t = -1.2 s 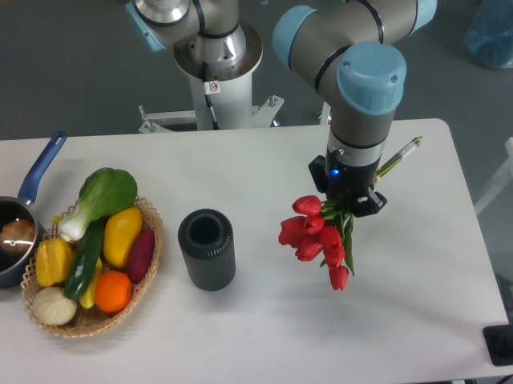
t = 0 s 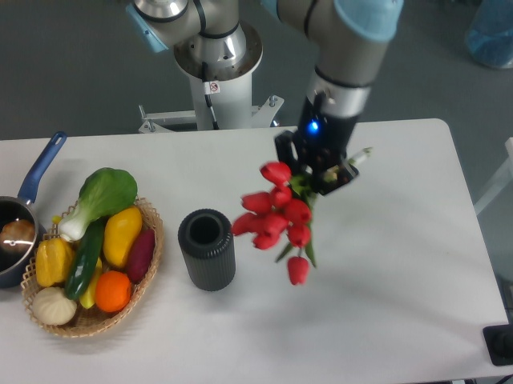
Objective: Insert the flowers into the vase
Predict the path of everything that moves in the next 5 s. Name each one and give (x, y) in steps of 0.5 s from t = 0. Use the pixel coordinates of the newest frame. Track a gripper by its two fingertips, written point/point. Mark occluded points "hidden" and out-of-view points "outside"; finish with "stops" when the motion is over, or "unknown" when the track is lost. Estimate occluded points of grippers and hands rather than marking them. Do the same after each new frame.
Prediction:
red tulip bouquet: (286, 213) (231, 181) (186, 151) (160, 135) (161, 140) (166, 151) (169, 160) (172, 171) (178, 185) (182, 201) (177, 211)
gripper: (312, 207)/(307, 205) (249, 182)/(244, 179) (210, 163)/(205, 159) (173, 155)/(170, 151) (172, 164)/(169, 161) (182, 176)/(179, 173) (180, 184)/(177, 180) (184, 192)/(181, 188) (190, 203)/(186, 198) (200, 219)/(186, 204) (197, 230)/(182, 213)

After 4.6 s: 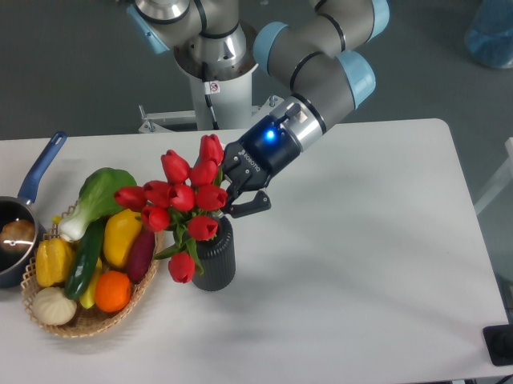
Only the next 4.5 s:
red tulip bouquet: (183, 204) (176, 214) (169, 224) (178, 226) (183, 221) (186, 207) (187, 199) stops
dark grey ribbed vase: (207, 250) (207, 250) (204, 249) (199, 240) (201, 237) stops
gripper: (202, 222)/(187, 205) (197, 230)/(181, 212) (212, 237)/(179, 199) (216, 237)/(182, 197) (237, 237)/(200, 198) (233, 226)/(197, 189) (234, 220)/(199, 185) (258, 198)/(219, 168) (317, 167)/(272, 146) (360, 160)/(319, 140)

